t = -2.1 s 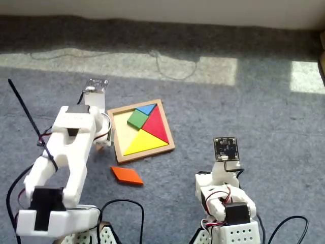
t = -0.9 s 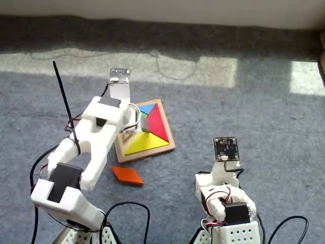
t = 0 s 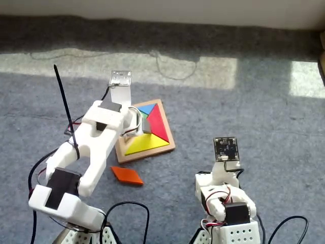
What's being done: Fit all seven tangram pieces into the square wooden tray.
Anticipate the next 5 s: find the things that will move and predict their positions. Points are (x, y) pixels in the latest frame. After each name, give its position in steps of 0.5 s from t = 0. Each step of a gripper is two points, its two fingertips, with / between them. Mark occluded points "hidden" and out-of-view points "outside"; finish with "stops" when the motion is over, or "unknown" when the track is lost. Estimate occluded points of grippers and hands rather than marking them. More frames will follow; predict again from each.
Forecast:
left gripper: (125, 133)/(146, 133) (130, 132)/(152, 131) (130, 134)/(154, 134) (126, 154)/(152, 160) (124, 176)/(146, 191) (120, 176)/(140, 188) (121, 173)/(134, 184) (121, 170)/(129, 181) (121, 170)/(129, 181) (121, 168)/(130, 178) (120, 164)/(132, 174)

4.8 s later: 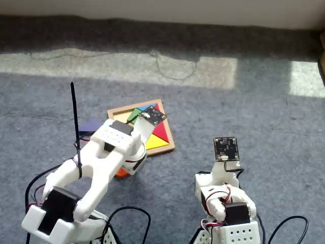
orange parallelogram: (126, 170) (122, 170) (120, 170) (120, 164) (123, 144) (127, 132) (126, 136) stops
left gripper: (123, 164)/(133, 173) (116, 164)/(131, 175) (116, 164)/(125, 173) (116, 159)/(126, 167) (118, 142)/(130, 148) (121, 130)/(134, 134) (120, 132)/(134, 135) (119, 132)/(135, 135) (119, 130)/(133, 133) (121, 129)/(131, 131) (125, 135)/(134, 137)

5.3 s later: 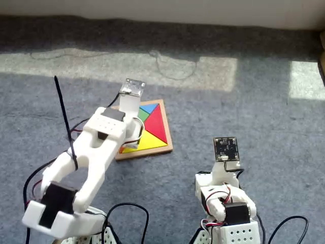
purple triangle: (92, 128) hidden (92, 128) (92, 128) (92, 128) (92, 128) (92, 128) (93, 131) (95, 137) (91, 125) (89, 120)
left gripper: (125, 140)/(134, 143) (104, 130)/(122, 132) (92, 132)/(107, 135) (87, 131)/(102, 137) (85, 127)/(102, 138) (84, 124)/(102, 138) (84, 123)/(101, 138) (87, 126)/(101, 141) (90, 130)/(97, 142) (85, 117)/(91, 127) (83, 112)/(90, 122)

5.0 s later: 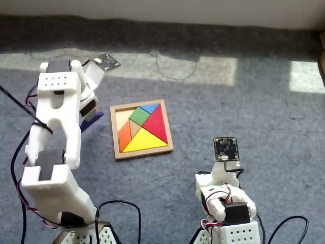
purple triangle: (89, 120) (111, 119) (123, 117) (125, 114) hidden hidden (123, 114) stops
left gripper: (83, 112)/(90, 122) (106, 113)/(114, 121) (119, 112)/(127, 120) (121, 110)/(132, 120) (122, 112)/(138, 126) (122, 111)/(138, 125) (122, 109)/(139, 120) (126, 108)/(140, 118) (123, 108)/(137, 117) (119, 107)/(133, 115) (117, 107)/(131, 114)

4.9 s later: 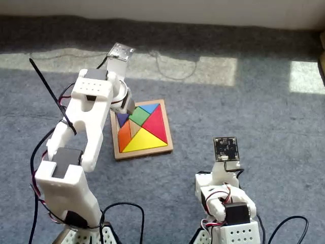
purple triangle: (123, 116) (123, 113) (123, 111) (124, 112) (125, 114) (125, 114) (122, 117) (122, 134) (116, 149) (116, 146) (116, 142)
left gripper: (117, 107)/(131, 114) (118, 107)/(130, 113) (119, 107)/(130, 112) (120, 111)/(135, 116) (121, 113)/(139, 118) (120, 109)/(136, 111) (122, 110)/(134, 113) (125, 121)/(136, 126) (121, 130)/(133, 137) (115, 136)/(128, 146) (109, 142)/(123, 155)

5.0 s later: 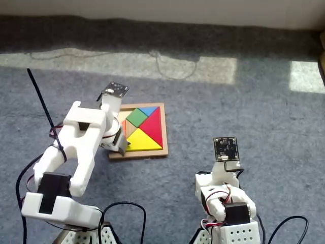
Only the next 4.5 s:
purple triangle: (116, 142) (125, 133) (126, 133) (127, 132) (128, 126) (129, 118) hidden hidden (123, 113) (123, 113)
left gripper: (109, 142)/(123, 155) (116, 121)/(131, 131) (114, 128)/(126, 136) (113, 130)/(124, 138) (113, 127)/(123, 133) (112, 122)/(122, 128) (116, 119)/(126, 124) (121, 116)/(131, 121) (118, 117)/(127, 121) (116, 117)/(125, 121)

